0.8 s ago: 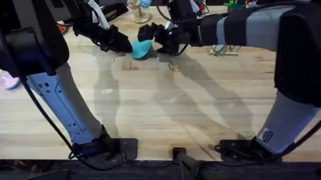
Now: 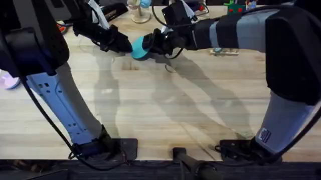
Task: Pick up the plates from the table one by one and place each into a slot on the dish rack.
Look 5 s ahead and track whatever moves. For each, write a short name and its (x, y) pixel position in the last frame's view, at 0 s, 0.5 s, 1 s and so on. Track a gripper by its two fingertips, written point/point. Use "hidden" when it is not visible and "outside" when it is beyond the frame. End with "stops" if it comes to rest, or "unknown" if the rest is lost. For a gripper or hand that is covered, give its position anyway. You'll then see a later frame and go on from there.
teal plate: (140, 47) (140, 48) (139, 48) (146, 45) (167, 32) (211, 19) (256, 18) (273, 19) (267, 20) (272, 21) (271, 20)
robot's left gripper: (130, 49)/(130, 49) (130, 49)/(130, 49) (128, 51)/(128, 51) (114, 31)/(114, 31) (99, 19)/(99, 19) (82, 23)/(82, 23) (69, 23)/(83, 22) (57, 22)/(94, 21) stops
robot's right gripper: (146, 47)/(149, 49) (146, 47)/(146, 48) (145, 49)/(145, 49) (146, 46)/(146, 46) (171, 37)/(171, 37) (219, 12)/(219, 12) (275, 14)/(275, 14) (285, 17)/(285, 17) (278, 19)/(278, 19) (281, 20)/(281, 20) (277, 22)/(277, 22)

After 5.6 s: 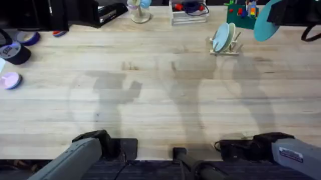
teal plate: (268, 19) (260, 22) (251, 24) (248, 25) (244, 28) (240, 33) (238, 35) stops
robot's right gripper: (277, 19)/(277, 19) (268, 22)/(268, 22) (258, 23)/(258, 23) (254, 23)/(254, 23) (250, 27)/(250, 27) (247, 27)/(247, 27) (243, 33)/(243, 33) (243, 29)/(243, 29) (242, 29)/(242, 29) (241, 31)/(241, 31) (240, 31)/(242, 31)

